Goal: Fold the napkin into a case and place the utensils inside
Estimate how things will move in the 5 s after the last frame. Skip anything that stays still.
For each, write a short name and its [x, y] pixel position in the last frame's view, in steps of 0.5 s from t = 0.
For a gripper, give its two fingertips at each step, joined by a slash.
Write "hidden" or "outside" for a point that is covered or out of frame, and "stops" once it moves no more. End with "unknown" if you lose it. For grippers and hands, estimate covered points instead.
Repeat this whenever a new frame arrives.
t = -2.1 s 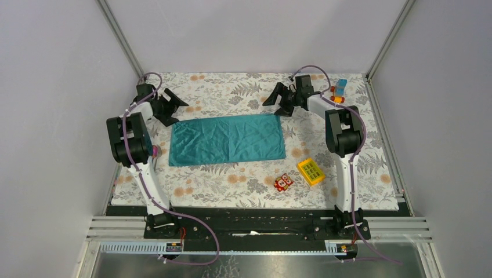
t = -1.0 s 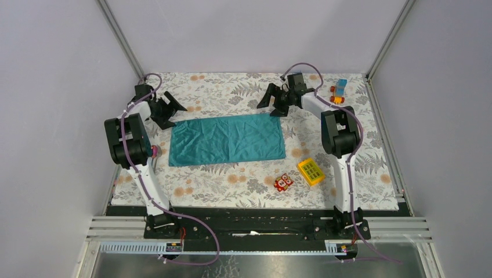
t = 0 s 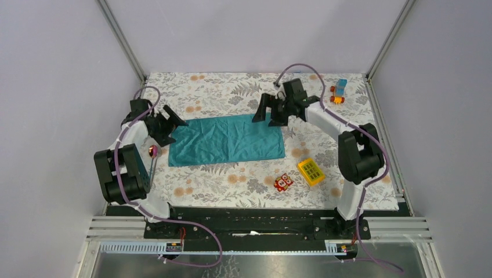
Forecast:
teal napkin: [227, 140] [227, 140] [226, 140] [226, 140] [225, 140] [225, 140] [229, 140] [234, 140] [238, 140] [240, 140] [245, 141]
robot's left gripper: [175, 140]/[187, 125] [171, 159]/[184, 144] [169, 163]/[183, 147] [171, 127]/[182, 112] [175, 126]/[185, 112] [172, 125]/[183, 110] [184, 128]/[197, 116] [189, 141]/[204, 130] [198, 144]/[213, 135] [202, 146]/[217, 136] [203, 146]/[218, 137]
robot's right gripper: [254, 121]/[268, 125] [257, 150]/[271, 155] [261, 151]/[276, 155] [257, 142]/[272, 146] [250, 140]/[265, 145] [252, 142]/[267, 147] [258, 148]/[274, 151] [268, 144]/[284, 149] [271, 147]/[287, 150] [271, 146]/[287, 150] [279, 142]/[297, 146]

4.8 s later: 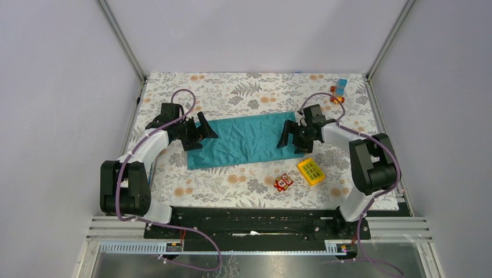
teal napkin: [245, 141] [245, 141] [245, 141] [245, 141] [245, 141] [246, 141] [250, 141] [260, 141] [256, 142] [244, 144] [239, 144]
robot's left gripper: [203, 146]/[217, 137] [203, 142]/[218, 135] [202, 143]/[218, 138] [201, 143]/[218, 137] [201, 143]/[218, 137] [201, 142]/[217, 137] [201, 143]/[217, 138] [200, 145]/[217, 140] [200, 145]/[217, 140] [197, 145]/[214, 139] [191, 143]/[207, 135]
robot's right gripper: [278, 147]/[294, 152] [283, 121]/[301, 123] [287, 130]/[302, 130] [287, 134]/[302, 134] [287, 138]/[300, 137] [289, 138]/[294, 138] [295, 137]/[295, 137] [311, 134]/[311, 134] [278, 130]/[278, 130] [247, 140]/[247, 140] [231, 144]/[231, 144]

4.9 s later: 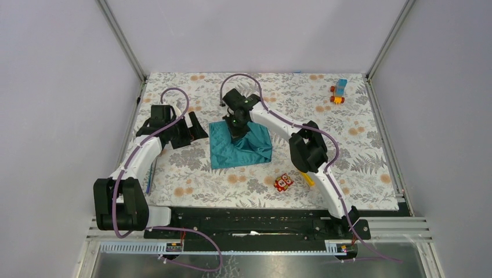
robot's left gripper: [191, 143]/[207, 135] [192, 144]/[208, 137] [192, 144]/[208, 137] [192, 144]/[208, 137] [192, 145]/[208, 138] [191, 145]/[208, 138] [197, 151]/[212, 142] [200, 159]/[213, 149] [198, 159]/[211, 147] [201, 149]/[214, 141] [203, 158]/[214, 152]
robot's right gripper: [233, 142]/[233, 142] [225, 142]/[225, 142] [223, 142]/[223, 142] [218, 144]/[225, 142] [219, 138]/[236, 134] [228, 127]/[244, 129] [231, 141]/[246, 141] [228, 143]/[236, 144] [223, 162]/[230, 163] [237, 151]/[245, 151] [261, 171]/[261, 171]

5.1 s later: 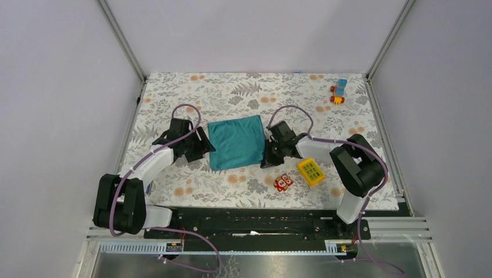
teal napkin: [237, 142] [237, 132] [237, 136] [238, 141] stops
robot's left gripper: [203, 156]/[214, 149] [201, 128]/[215, 118] [205, 121]/[220, 113] [211, 150]/[224, 139] [208, 159]/[216, 153] [211, 164]/[216, 161] [214, 163]/[214, 163] [214, 161]/[214, 161] [209, 160]/[209, 160] [206, 166]/[212, 162] [210, 155]/[211, 154]
robot's right gripper: [262, 166]/[262, 166] [273, 131]/[273, 131] [271, 142]/[277, 143] [269, 147]/[274, 148] [264, 149]/[273, 151] [264, 152]/[272, 155] [263, 152]/[272, 155] [263, 154]/[271, 157] [262, 156]/[269, 158] [260, 156]/[268, 158] [223, 133]/[234, 138]

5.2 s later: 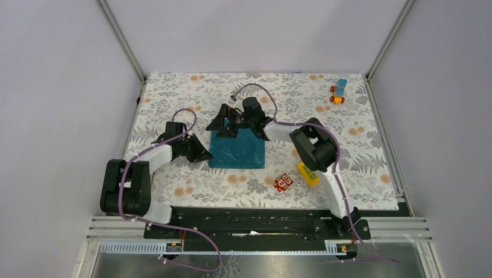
robot's left gripper: [212, 157]/[212, 156] [214, 162]/[214, 162] [214, 163]/[214, 163] [214, 163]/[214, 163] [212, 160]/[215, 158] [219, 130]/[219, 129] [218, 123]/[218, 122] [215, 123]/[215, 122] [213, 123]/[216, 119] [215, 163]/[219, 160] [211, 162]/[217, 157]
robot's right gripper: [206, 130]/[216, 135] [197, 129]/[206, 135] [197, 120]/[208, 125] [195, 112]/[207, 116] [214, 101]/[229, 103] [238, 112]/[248, 116] [239, 120]/[250, 124] [249, 115]/[259, 121] [244, 124]/[254, 128] [245, 146]/[255, 152] [252, 147]/[263, 151]

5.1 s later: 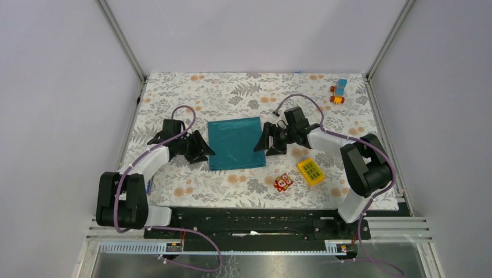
robot's left gripper: [208, 158]/[214, 153] [212, 166]/[215, 164] [218, 180]/[222, 177] [217, 169]/[224, 163] [218, 168]/[225, 162] [218, 170]/[225, 164] stops
robot's right gripper: [255, 150]/[266, 154] [259, 153]/[269, 156] [266, 150]/[273, 153] [267, 156]/[274, 159] [268, 157]/[273, 159] [269, 157]/[272, 159] stops

